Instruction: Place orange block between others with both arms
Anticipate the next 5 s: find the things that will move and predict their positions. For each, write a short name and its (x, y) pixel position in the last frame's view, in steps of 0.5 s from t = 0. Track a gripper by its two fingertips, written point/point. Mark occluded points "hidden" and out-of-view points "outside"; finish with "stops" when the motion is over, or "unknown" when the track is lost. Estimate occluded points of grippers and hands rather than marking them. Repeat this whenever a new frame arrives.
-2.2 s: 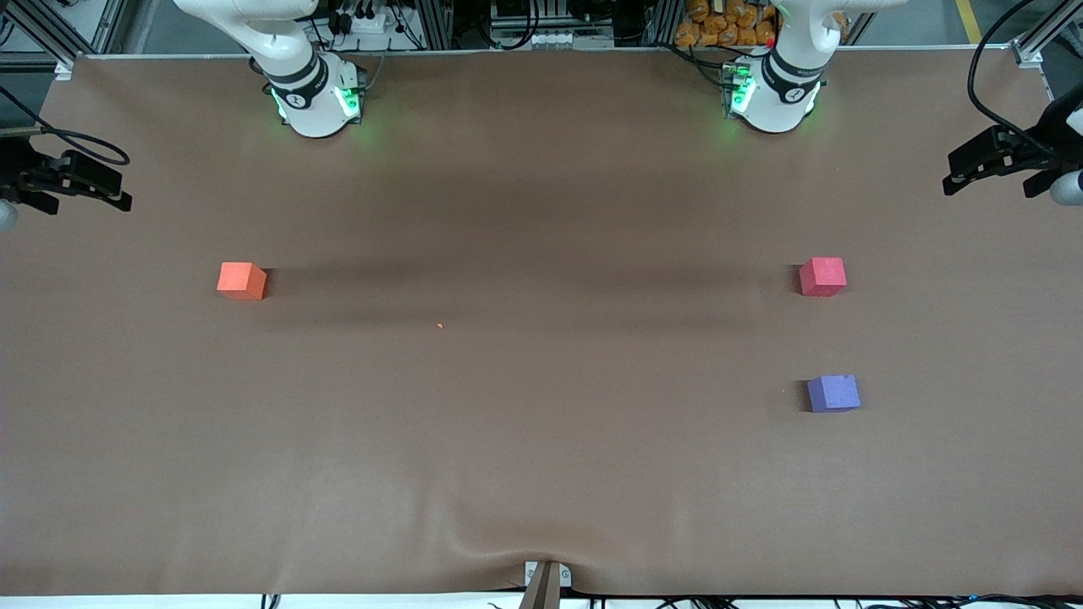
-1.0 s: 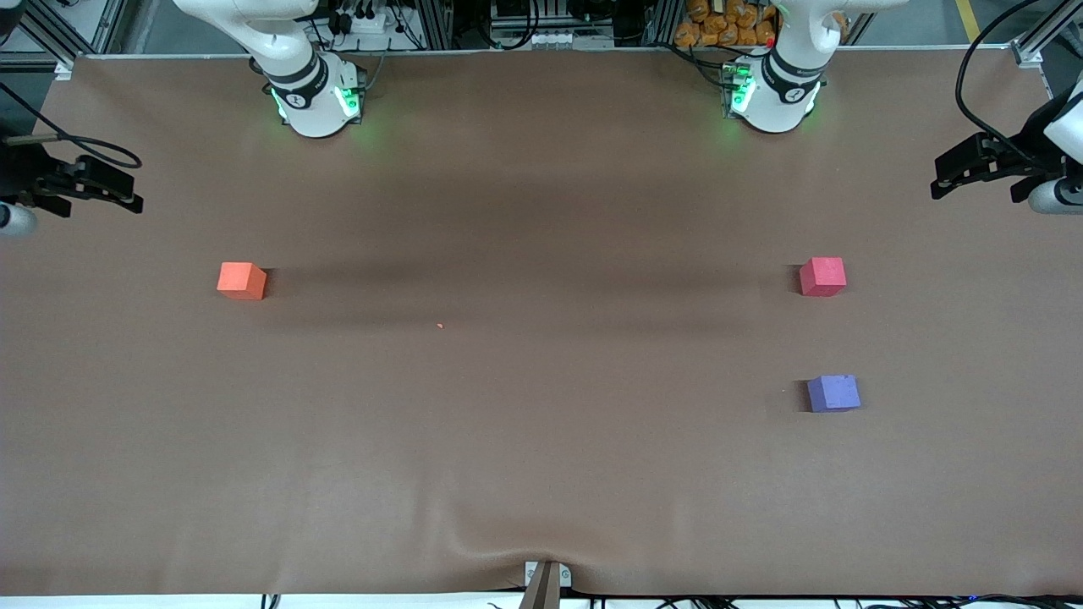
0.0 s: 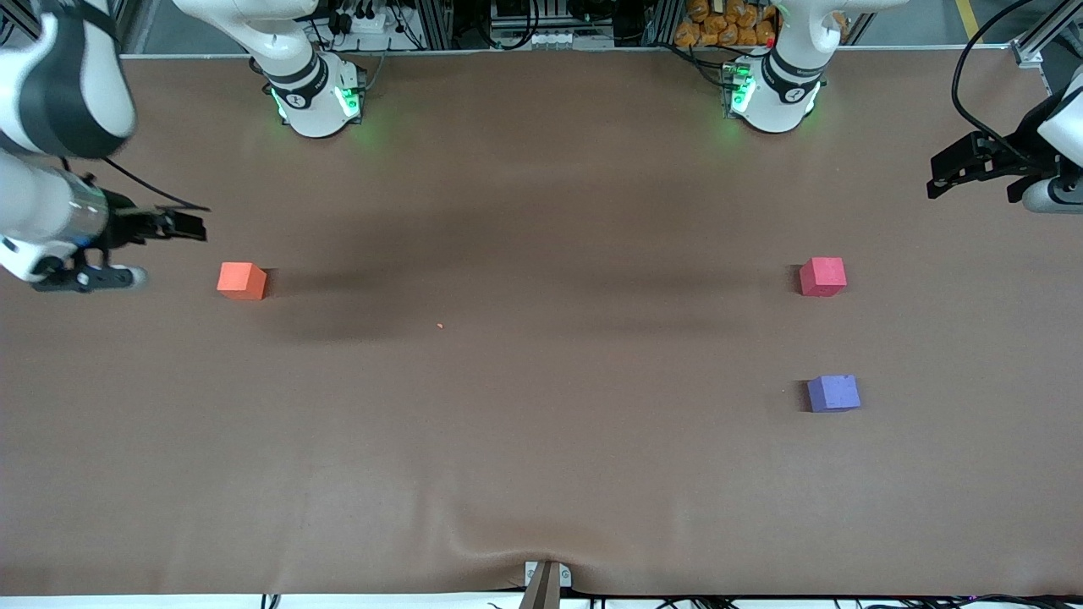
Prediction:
orange block: (242, 281) (242, 281) (242, 281) (242, 281) (242, 281) (242, 281) (237, 282) (229, 285) (202, 300) (264, 316) (380, 328)
robot's left gripper: (932, 193)/(1007, 195) (943, 189)/(1018, 191) (968, 180)/(1046, 179) (973, 176)/(1051, 175) (974, 176)/(1052, 174) (974, 176)/(1052, 174) (976, 175)/(1054, 174) (982, 175)/(1060, 173) (980, 175)/(1058, 174) (977, 176)/(1055, 175) (970, 179)/(1047, 179)
robot's right gripper: (148, 239)/(203, 235) (178, 255)/(229, 252) (190, 263)/(238, 261) (195, 269)/(240, 269) (210, 271)/(253, 271) (213, 273)/(255, 273) (213, 281)/(255, 281) (209, 287)/(236, 286) (173, 305)/(201, 299) (232, 329)/(260, 314) (394, 327)/(413, 304)

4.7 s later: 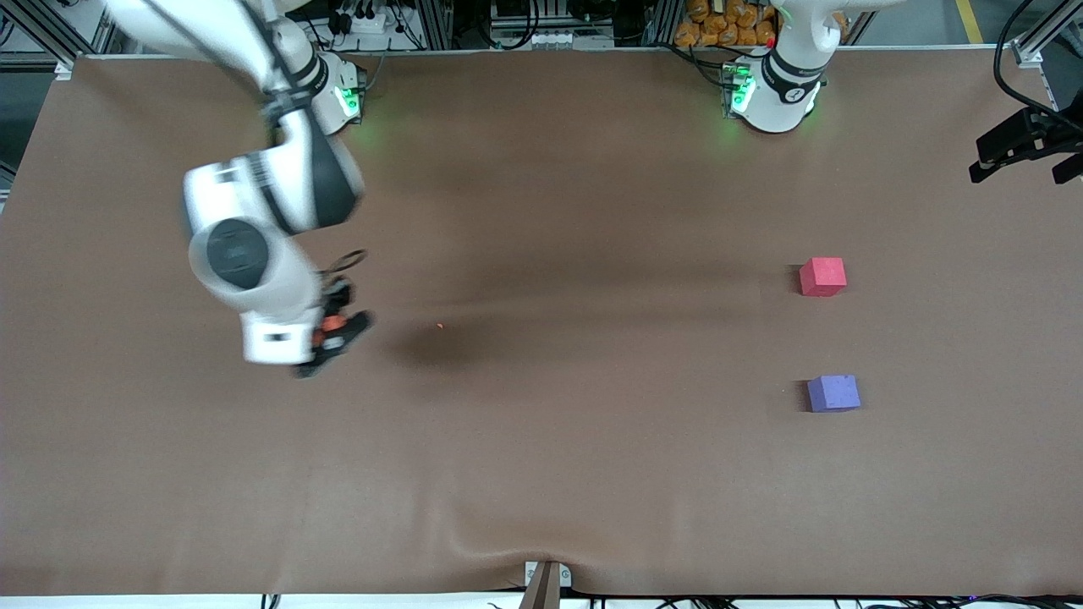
orange block: (323, 321) (431, 333) (497, 323) (542, 312) (557, 311) stops
robot's left gripper: (975, 177)/(1053, 176) (965, 182)/(1042, 182) (965, 182)/(1042, 183) (965, 182)/(1042, 183) (965, 183)/(1041, 183) (964, 184)/(1040, 184) (965, 185)/(1041, 186) (965, 196)/(1042, 196) (966, 199)/(1044, 200) (961, 200)/(1039, 201) (908, 212)/(982, 217)
robot's right gripper: (308, 335)/(333, 315) (431, 332)/(449, 310) (486, 331)/(511, 319) (531, 308)/(557, 305) (543, 308)/(568, 308) (535, 306)/(579, 306) (539, 302)/(585, 301) (489, 308)/(538, 304) (390, 329)/(444, 323) (260, 334)/(315, 318) (212, 310)/(268, 295)

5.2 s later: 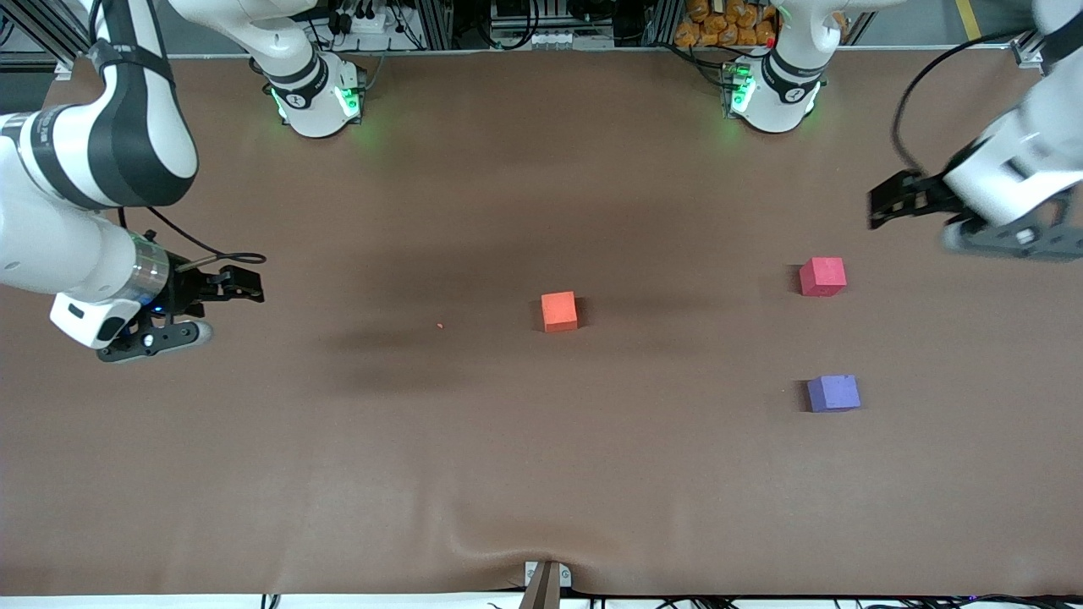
orange block: (558, 311) (558, 311) (558, 311) (558, 311) (558, 311) (560, 312) (566, 317) (615, 325) (705, 333) (779, 317) (845, 310)
robot's left gripper: (879, 222)/(951, 228) (680, 264)/(740, 260) (563, 302)/(614, 296) (536, 306)/(583, 302) (534, 312)/(579, 308) (539, 314)/(578, 310) (545, 316)/(572, 313) (585, 332)/(614, 328) (690, 333)/(722, 329) (769, 311)/(803, 309) (837, 307)/(868, 308)
robot's right gripper: (205, 310)/(260, 296) (170, 310)/(229, 297) (102, 280)/(166, 272) (60, 247)/(127, 242) (49, 238)/(116, 236) (63, 239)/(129, 239) stops

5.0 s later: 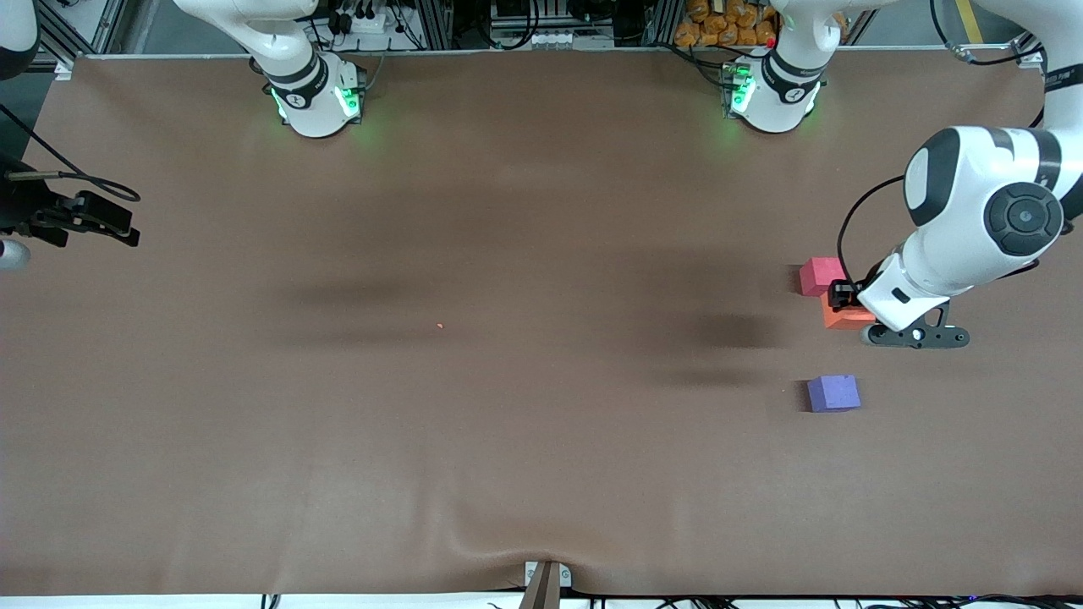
orange block: (848, 310) (838, 322) (829, 335) stops
robot's left gripper: (837, 308)/(869, 308) (838, 321)/(866, 322) (823, 333)/(849, 334) (821, 333)/(846, 334) (816, 337)/(854, 339) (846, 352)/(896, 353) (907, 323)/(974, 326) (931, 276)/(1004, 280) (911, 241)/(985, 240) (944, 234)/(1017, 230) (924, 204)/(996, 203)

